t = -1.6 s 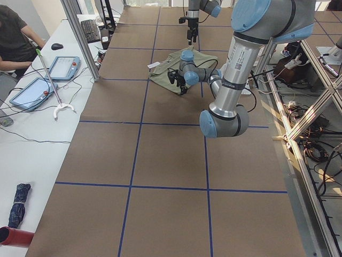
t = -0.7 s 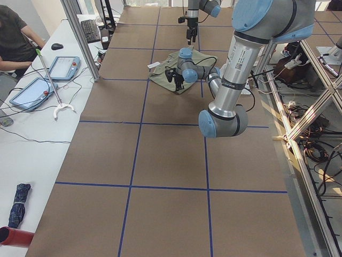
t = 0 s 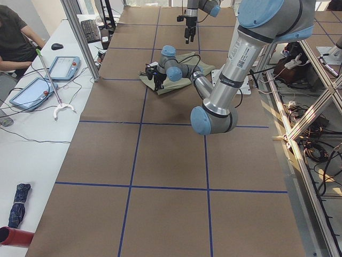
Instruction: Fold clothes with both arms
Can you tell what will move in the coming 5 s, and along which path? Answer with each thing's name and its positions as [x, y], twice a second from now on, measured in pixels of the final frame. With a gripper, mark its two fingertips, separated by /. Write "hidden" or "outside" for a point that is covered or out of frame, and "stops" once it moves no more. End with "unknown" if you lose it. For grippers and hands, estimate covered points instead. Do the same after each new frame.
olive green shirt: [175, 73] [164, 76] [156, 78] stops
robot's left gripper: [145, 90]/[145, 90] [126, 86]/[126, 85] [120, 80]/[120, 79] [118, 82]/[119, 74] [127, 87]/[130, 76] [140, 86]/[145, 75] [143, 86]/[148, 75] stops
robot's right gripper: [187, 44]/[191, 42] [185, 44]/[190, 42] [185, 45]/[189, 43] [183, 47]/[187, 45] [181, 55]/[184, 50] [184, 64]/[185, 58] [187, 72]/[187, 64] [188, 72]/[188, 64] [189, 69]/[188, 61] [189, 63]/[189, 55] [185, 61]/[185, 53]

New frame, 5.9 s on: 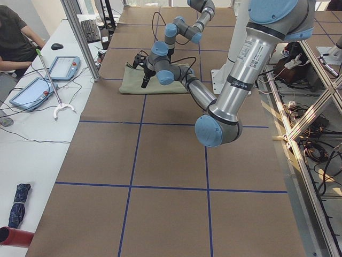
robot's right gripper: [167, 69]/[167, 60] [166, 70]/[166, 62] [166, 70]/[167, 62] [167, 69]/[167, 60] [169, 65]/[169, 56] [167, 58]/[167, 50] [156, 59]/[156, 51] [147, 65]/[148, 57] stops

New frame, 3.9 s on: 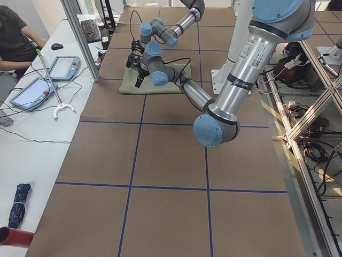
robot's left gripper: [137, 87]/[142, 75] [137, 86]/[142, 75] [137, 86]/[142, 75] [140, 85]/[144, 73] [161, 81]/[162, 69] [183, 84]/[180, 72] [191, 92]/[187, 82] [192, 93]/[188, 84] [191, 92]/[188, 86] stops
robot's right gripper: [146, 67]/[146, 59] [146, 67]/[147, 59] [146, 66]/[147, 57] [148, 63]/[148, 55] [159, 52]/[160, 46] [166, 48]/[168, 42] [170, 48]/[171, 42] stops

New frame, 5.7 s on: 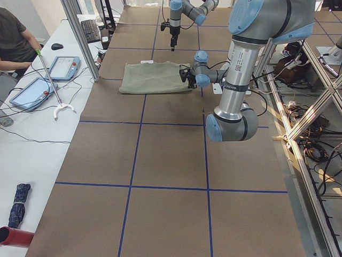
olive green shirt: [156, 78] [156, 77] [156, 77] [156, 77] [156, 77] [156, 77] [156, 77] [157, 77] [158, 77] [161, 77] [167, 78]
robot's left gripper: [189, 87]/[189, 87] [190, 87]/[189, 86] [190, 86]/[190, 85] [190, 84]/[190, 83] [190, 83]/[190, 83] [190, 82]/[190, 82] [190, 82]/[190, 82] [190, 82]/[190, 82] [191, 82]/[190, 82] [197, 79]/[197, 78] [206, 75]/[206, 75]
robot's right gripper: [176, 54]/[178, 48] [183, 61]/[187, 55] [189, 66]/[194, 60] [188, 67]/[192, 61] [185, 69]/[190, 63] [185, 69]/[190, 64] [186, 69]/[190, 64] [187, 68]/[187, 67] [186, 66]/[186, 65] [192, 61]/[192, 61] [199, 59]/[199, 59]

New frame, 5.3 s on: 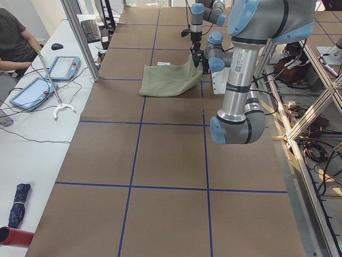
olive green shirt: [170, 79] [167, 79] [163, 80] [160, 81] stops
robot's left gripper: [203, 74]/[202, 73] [182, 72]/[182, 71] [170, 74]/[170, 73] [161, 75]/[161, 74] [156, 76]/[156, 75] [144, 79]/[143, 75] [134, 85]/[134, 74] [128, 91]/[128, 80] [126, 93]/[127, 82] stops
robot's right gripper: [194, 59]/[195, 59] [180, 56]/[180, 56] [169, 56]/[169, 55] [162, 60]/[163, 60] [158, 62]/[159, 62] [149, 62]/[155, 60] [150, 61]/[158, 58] [165, 70]/[170, 65] [166, 75]/[169, 69] [160, 77]/[163, 70] [146, 75]/[149, 68]

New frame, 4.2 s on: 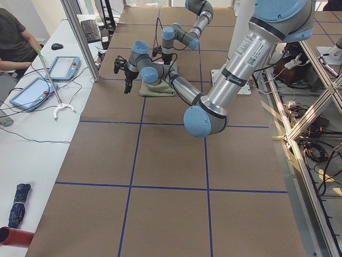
robot's left gripper: [126, 93]/[127, 82] [126, 93]/[127, 82] [126, 94]/[127, 83] [124, 94]/[125, 83] [111, 102]/[117, 91] [96, 126]/[108, 115] [96, 164]/[110, 151] [105, 188]/[118, 172] [124, 199]/[134, 181] [136, 191]/[144, 172] [140, 193]/[148, 175]
robot's right gripper: [165, 76]/[168, 69] [156, 76]/[159, 69] [142, 74]/[146, 67] [135, 68]/[139, 61] [135, 48]/[138, 42] [148, 21]/[149, 17] [166, 6]/[164, 1] [171, 2]/outside [174, 3]/outside stops

